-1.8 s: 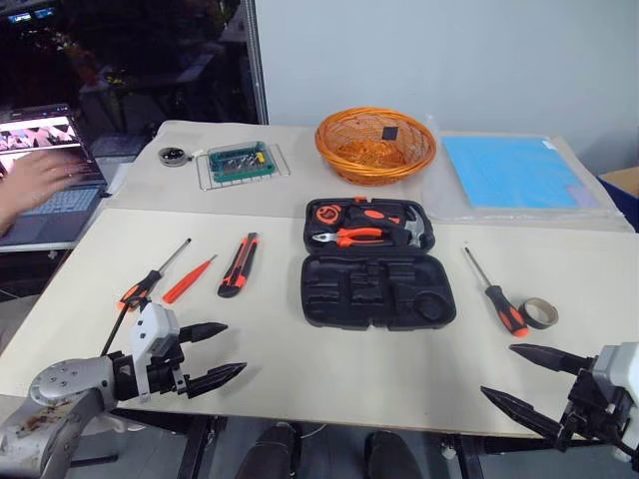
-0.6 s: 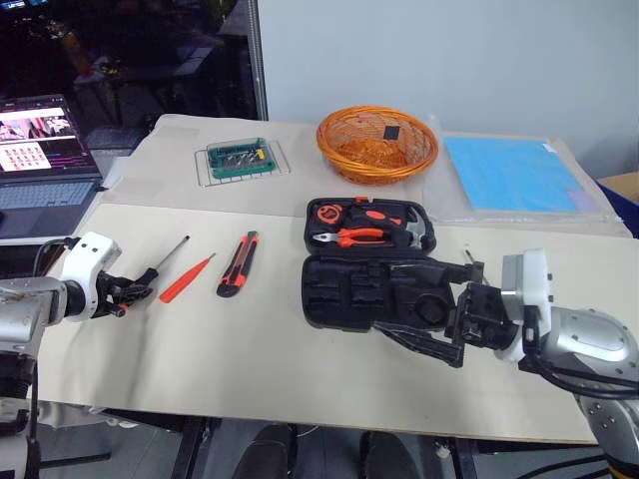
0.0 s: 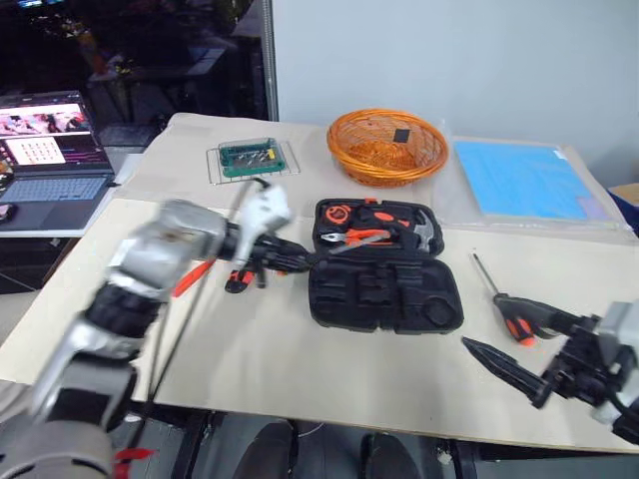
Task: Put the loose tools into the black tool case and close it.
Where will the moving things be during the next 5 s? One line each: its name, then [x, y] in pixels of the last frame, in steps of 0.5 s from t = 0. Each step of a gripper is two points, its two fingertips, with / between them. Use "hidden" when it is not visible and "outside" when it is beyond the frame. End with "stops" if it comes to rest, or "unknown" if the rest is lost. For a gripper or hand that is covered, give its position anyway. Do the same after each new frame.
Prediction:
black and orange screwdriver: [327, 255] [352, 268] [352, 263] [357, 265] stops
left gripper: [313, 257]/[310, 266] [344, 263]/[345, 271] [343, 259]/[344, 268] [362, 252]/[360, 262] [360, 262]/[361, 268] [358, 264]/[360, 268] [364, 261]/[367, 269] [374, 259]/[378, 275] [366, 269]/[375, 307] [344, 267]/[357, 314] [327, 270]/[336, 319]
right gripper: [493, 298]/[461, 338] [523, 304]/[480, 344] [518, 295]/[472, 335] [514, 300]/[469, 338] [513, 311]/[467, 346] [515, 309]/[469, 344] [529, 302]/[483, 335] [554, 297]/[507, 325] [535, 296]/[501, 315] [512, 296]/[494, 307] [514, 295]/[493, 307]

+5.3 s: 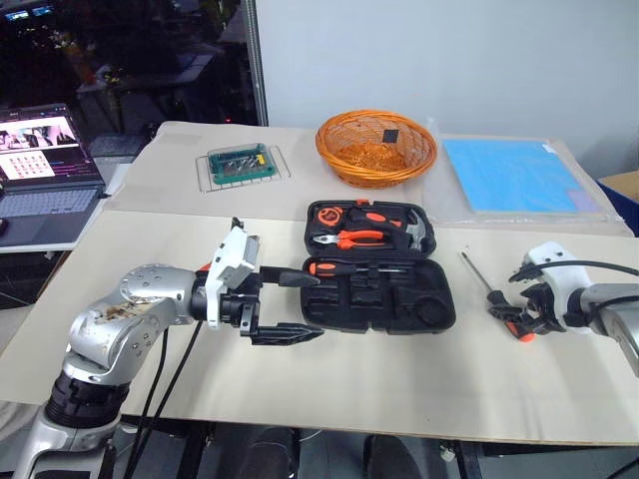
black tool case: [377, 265] [377, 265] [377, 265] [374, 267] [370, 270] [367, 273] [368, 275] stops
black and orange screwdriver: [498, 299] [447, 287] [383, 273] [386, 278] [385, 282] [383, 286] [384, 290] [389, 292] stops
red tester screwdriver: [190, 279] [190, 279] [190, 279] [190, 279] [190, 279] [190, 279] [190, 279] hidden [188, 281] [212, 278] [322, 280]
left gripper: [321, 280]/[324, 331] [297, 278]/[305, 324] [268, 274]/[281, 315] [268, 280]/[282, 322] [269, 281]/[283, 323] [270, 278]/[284, 321] [264, 271]/[281, 311] [232, 248]/[263, 273] [170, 259]/[197, 279] [211, 271]/[217, 281] [318, 272]/[316, 284]
right gripper: [519, 294]/[488, 310] [464, 284]/[444, 296] [397, 272]/[393, 282] [396, 274]/[392, 285] [393, 271]/[389, 281] [389, 267]/[385, 274] [389, 276]/[385, 283] [398, 250]/[391, 265] [384, 259]/[365, 313] [404, 269]/[382, 321] [468, 296]/[441, 347]

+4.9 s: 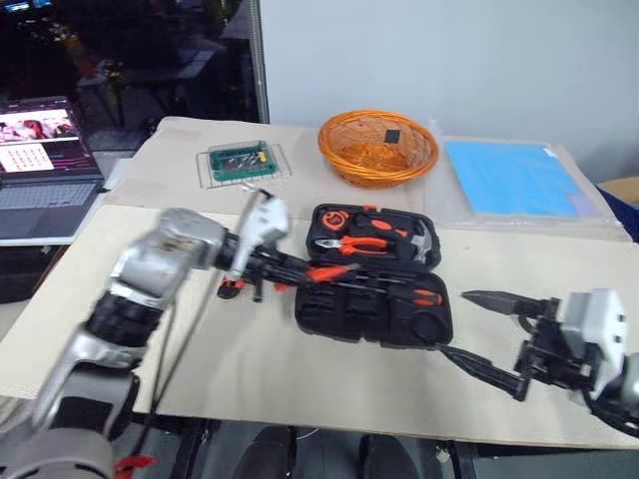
red tester screwdriver: [318, 276] [341, 296] [351, 293] [346, 294] [346, 294] [346, 294] [346, 294] [348, 292] [350, 285] [342, 273] [343, 274]
left gripper: [313, 267]/[310, 279] [337, 290]/[336, 302] [347, 285]/[346, 298] [344, 275]/[338, 296] [358, 270]/[356, 275] [344, 299]/[342, 304] [348, 287]/[347, 292] [349, 286]/[348, 291] [347, 286]/[346, 291] [359, 278]/[359, 284] [352, 270]/[357, 278]
right gripper: [461, 294]/[435, 344] [494, 303]/[465, 356] [493, 304]/[463, 358] [491, 301]/[462, 356] [483, 296]/[456, 348] [484, 303]/[457, 355] stops

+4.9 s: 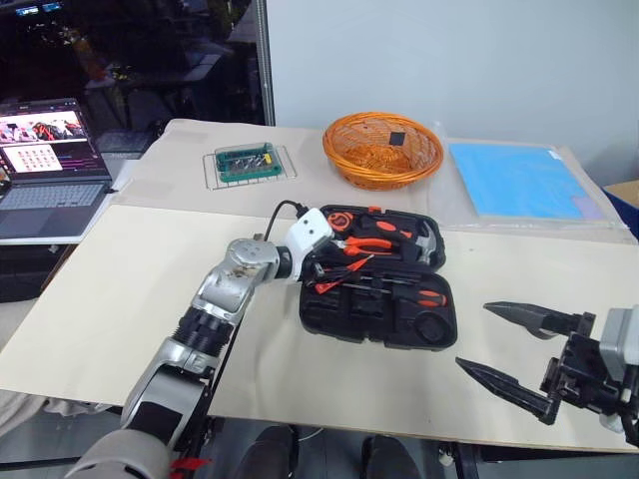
red tester screwdriver: [342, 274] [347, 274] [347, 286] [351, 292] [348, 293] [347, 293] [345, 295] [340, 295] [346, 295] stops
orange and black utility knife: [247, 265] [247, 265] [247, 265] hidden hidden [247, 265] [245, 267] [241, 268] [246, 266] [250, 265] [334, 293]
left gripper: [354, 270]/[358, 277] [340, 270]/[349, 281] [338, 280]/[340, 292] [344, 282]/[344, 297] [345, 278]/[342, 303] [350, 280]/[348, 290] [355, 289]/[353, 293] [349, 287]/[348, 291] [256, 262]/[274, 269] [245, 261]/[263, 268] [326, 289]/[333, 307]
right gripper: [483, 305]/[455, 358] [484, 308]/[455, 360] [487, 308]/[457, 360] [488, 310]/[458, 362] [491, 311]/[461, 364] [486, 307]/[457, 359] [485, 307]/[457, 361] [482, 305]/[454, 359] [459, 276]/[433, 328] [457, 281]/[430, 330] [484, 297]/[454, 347]

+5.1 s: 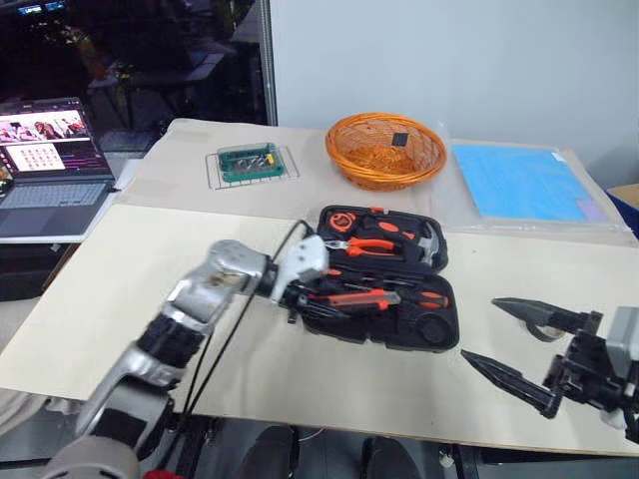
orange and black utility knife: [354, 300] [358, 315] [359, 322] stops
black tape roll: [545, 325] [542, 324] [540, 323] [538, 322] [538, 322] [541, 322] [487, 310] [433, 297] [429, 322] [430, 328] [431, 333]
left gripper: [346, 295]/[350, 316] [354, 302]/[358, 333] [354, 305]/[357, 335] [351, 318]/[349, 324] [357, 307]/[355, 313] [378, 258]/[385, 306] [351, 268]/[359, 316] [324, 277]/[333, 325] [317, 264]/[332, 302] [311, 242]/[333, 270] [298, 224]/[330, 235]
right gripper: [491, 300]/[460, 351] [496, 307]/[464, 359] [497, 310]/[466, 362] [495, 309]/[464, 361] [536, 320]/[495, 360] [551, 312]/[523, 322] [492, 307]/[474, 316] [433, 301]/[424, 310] [433, 291]/[417, 303] [438, 260]/[417, 270] [451, 232]/[420, 241]

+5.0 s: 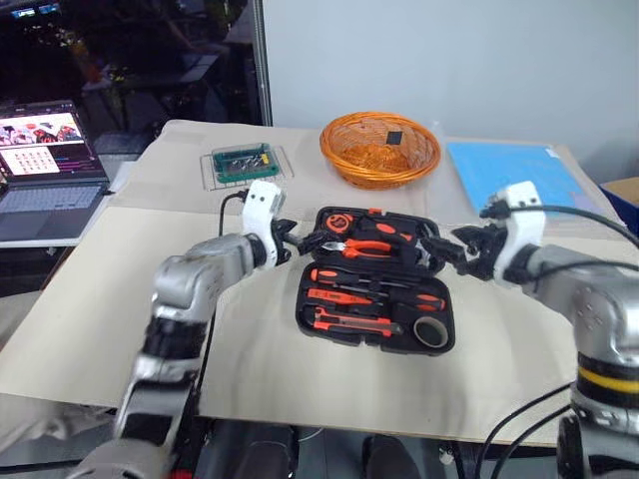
black tool case: [376, 281] [374, 281] [373, 279] [363, 245] [357, 279] [354, 323] [356, 344] [355, 315] [341, 278] stops
black and orange screwdriver: [357, 280] [354, 280] [354, 280] [343, 260] [333, 289] hidden hidden hidden hidden hidden hidden
black and orange screwdriver: [395, 296] [393, 296] [391, 295] [380, 277] [368, 311] [374, 330] hidden hidden hidden hidden hidden
red tester screwdriver: [343, 298] [341, 298] [340, 297] [329, 277] [315, 304] [318, 311] hidden hidden hidden hidden hidden
orange and black utility knife: [356, 324] [354, 324] [352, 323] [339, 302] [321, 333] [321, 339] hidden hidden hidden hidden hidden
black tape roll: [431, 333] [429, 334] [427, 332] [412, 313] [395, 353] [394, 370] hidden hidden hidden hidden hidden
left gripper: [298, 224]/[330, 235] [310, 229]/[329, 235] [318, 230]/[326, 237] [304, 194]/[309, 201] [292, 224]/[304, 243] [227, 258]/[236, 288] [250, 293]/[241, 338] [273, 311]/[257, 367] [291, 274]/[306, 326] [318, 289]/[321, 332] [316, 289]/[318, 334]
right gripper: [451, 232]/[420, 241] [440, 245]/[419, 242] [435, 238]/[427, 243] [438, 222]/[433, 232] [442, 258]/[438, 265] [449, 332]/[445, 339] [457, 419]/[452, 441] [415, 371]/[411, 376] [416, 273]/[411, 280] [405, 296]/[376, 316] [373, 307]/[347, 322]

